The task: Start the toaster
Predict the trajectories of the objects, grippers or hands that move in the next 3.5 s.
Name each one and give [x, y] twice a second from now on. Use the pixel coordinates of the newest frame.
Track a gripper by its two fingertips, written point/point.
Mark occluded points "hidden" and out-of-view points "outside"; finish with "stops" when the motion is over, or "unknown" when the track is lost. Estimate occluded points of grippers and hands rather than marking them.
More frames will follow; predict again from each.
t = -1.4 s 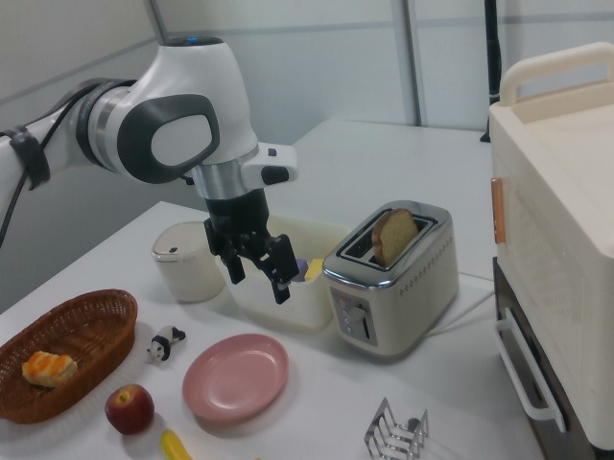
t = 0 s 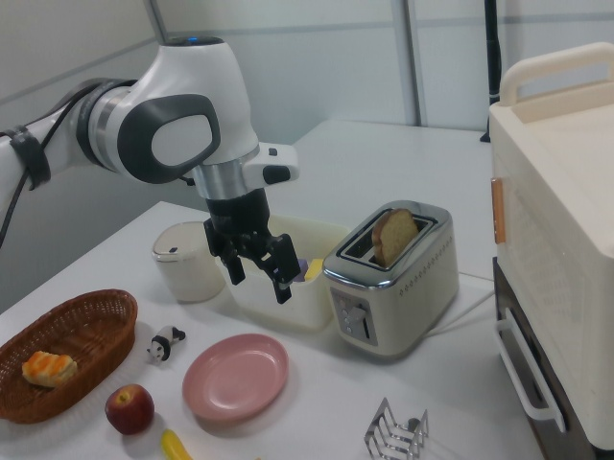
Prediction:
gripper: [285, 300]/[243, 283] [309, 274]/[266, 260] [330, 261]/[299, 251] [337, 290]/[336, 290] [350, 314]/[350, 314] [356, 335]/[355, 335] [350, 300]/[349, 300] [317, 288]/[302, 284]

